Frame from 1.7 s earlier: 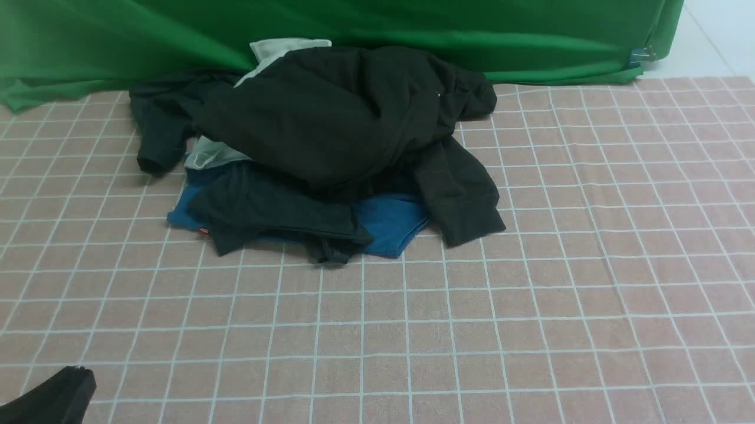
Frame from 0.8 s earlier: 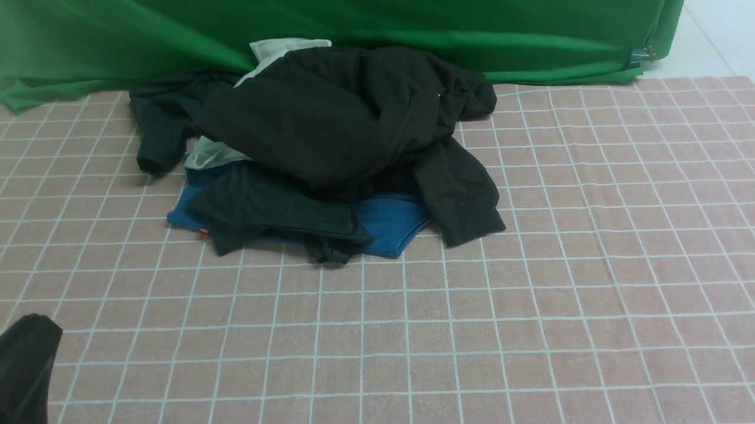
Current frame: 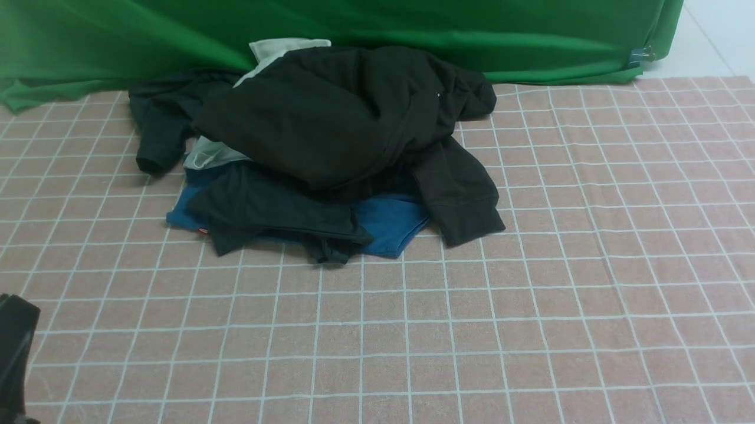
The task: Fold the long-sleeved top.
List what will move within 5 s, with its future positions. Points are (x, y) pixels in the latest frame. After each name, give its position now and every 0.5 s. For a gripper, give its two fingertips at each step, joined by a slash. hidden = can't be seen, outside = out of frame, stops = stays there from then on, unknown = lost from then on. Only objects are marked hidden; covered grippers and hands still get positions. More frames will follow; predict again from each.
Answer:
robot's left gripper: (11, 308)/(12, 308) (121, 336)/(122, 336) (193, 301)/(205, 312) (190, 248)/(247, 286) (218, 260)/(219, 261) (218, 252)/(244, 273) (234, 262)/(237, 265) (216, 264)/(217, 265) (170, 266)/(171, 267) (164, 257)/(165, 258) (163, 256)/(165, 257)
robot's right gripper: outside outside outside outside outside outside (712, 299)/(730, 292) (556, 171)/(584, 155) (448, 148)/(494, 125) (435, 171)/(465, 153) (439, 184)/(463, 170)

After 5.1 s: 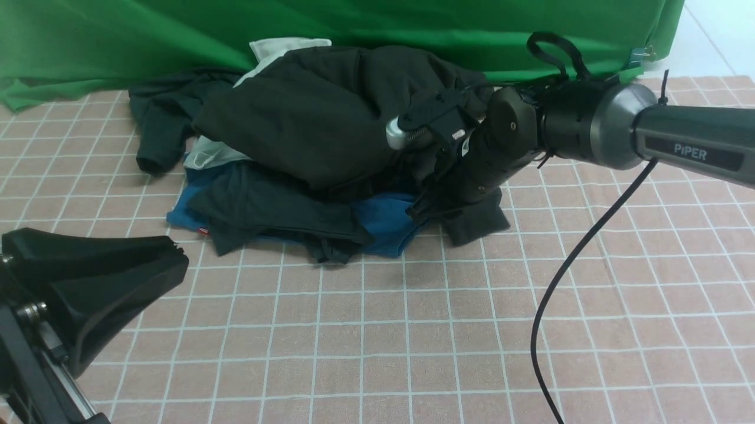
black long-sleeved top: (359, 130) (360, 130) (360, 130) (360, 130) (359, 129) (357, 128) (493, 151) (550, 177) (591, 196) (586, 197) (580, 198)
robot's left gripper: (163, 256)/(165, 257) (163, 256)/(164, 257) (162, 255)/(163, 256) (162, 255)/(163, 257) (162, 256)/(163, 257) (176, 262)/(177, 263) (216, 252)/(217, 253) (326, 261)/(326, 262) (392, 157)/(423, 196) (444, 156)/(475, 210) (446, 164)/(452, 174)
robot's right gripper: (445, 190)/(462, 180) (490, 111)/(492, 109) (458, 177)/(500, 154) (461, 204)/(494, 180) (475, 199)/(480, 195) (509, 120)/(514, 116) outside (745, 12)/outside outside stops

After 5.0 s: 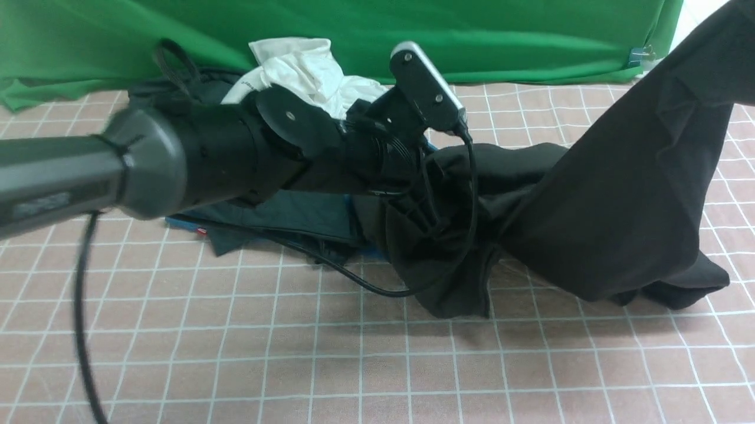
black long-sleeved top: (580, 198) (501, 183) (421, 168) (399, 164) (397, 176) (369, 203) (342, 230) (332, 238) (324, 253) (321, 259) (321, 259)
robot's left gripper: (446, 164)/(452, 174) (389, 15)/(392, 19) outside (230, 27)/(233, 30) outside (284, 19)/(286, 21) (271, 73)/(273, 75) (209, 83)/(212, 86) (194, 102)/(198, 105) (195, 144)/(199, 146) (197, 144)/(200, 146)
robot's right gripper: outside outside outside outside outside (677, 301)/(685, 295) outside (533, 255)/(576, 220) (463, 186)/(508, 178) (429, 224)/(471, 231) (429, 218)/(471, 222)

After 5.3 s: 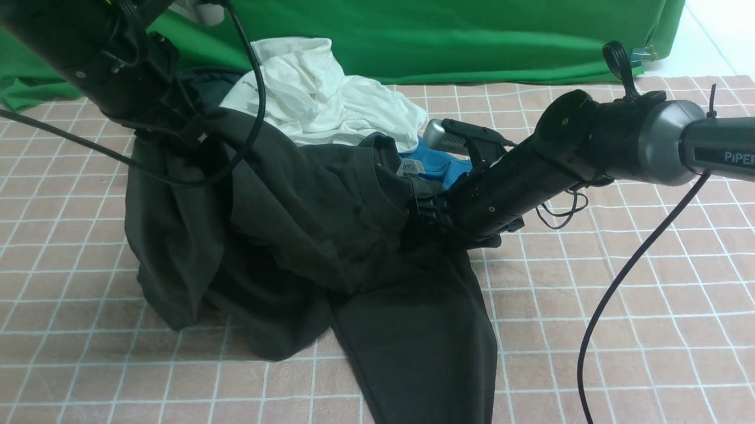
black long-sleeved top: (321, 259) (321, 259) (352, 228) (458, 226) (492, 274) (501, 287) (507, 294) (507, 294) (509, 294) (517, 296) (529, 300)
robot's left gripper: (202, 143)/(205, 146) (208, 143)/(211, 145) (223, 96)/(225, 100) (380, 195)/(380, 203) (447, 268)/(452, 317) (422, 339)/(415, 392) (301, 294)/(302, 316) (322, 260)/(325, 327) (345, 329)/(345, 350) (351, 321)/(351, 325) outside
robot's right gripper: (426, 227)/(466, 232) (426, 233)/(435, 233) (577, 37)/(585, 37) outside outside outside outside outside outside stops

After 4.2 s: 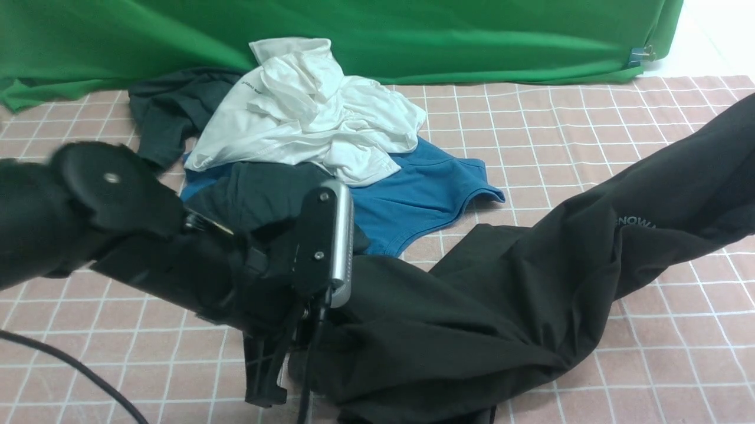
black long-sleeved top: (510, 294) (523, 298) (536, 301) (545, 304) (545, 304) (545, 304) (548, 300) (560, 287) stops
robot's left gripper: (351, 335)/(350, 338) outside outside outside (315, 407)/(316, 411) (343, 378)/outside (364, 390)/(372, 407) (185, 214)/(186, 216) (266, 285)/(266, 286) (281, 353)/(316, 397) (308, 387)/(336, 409)

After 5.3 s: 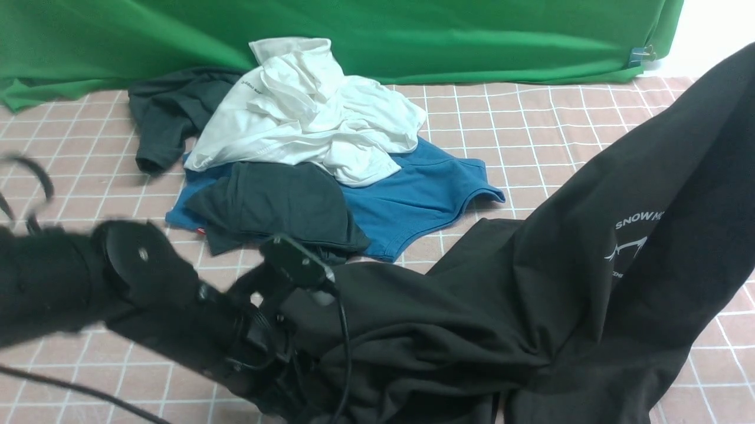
black long-sleeved top: (559, 287) (550, 276) (546, 271) (547, 271) (548, 273) (549, 273) (551, 270) (553, 268) (551, 262) stops
robot's left gripper: (320, 393)/(321, 395) (72, 62)/(73, 64) (129, 93)/(131, 95) (193, 238)/(200, 253) (227, 341)/(226, 363) (236, 324)/(226, 380) (212, 347)/(211, 359) (204, 293)/(204, 295) outside (227, 315)/(227, 319) (229, 272)/(219, 341)

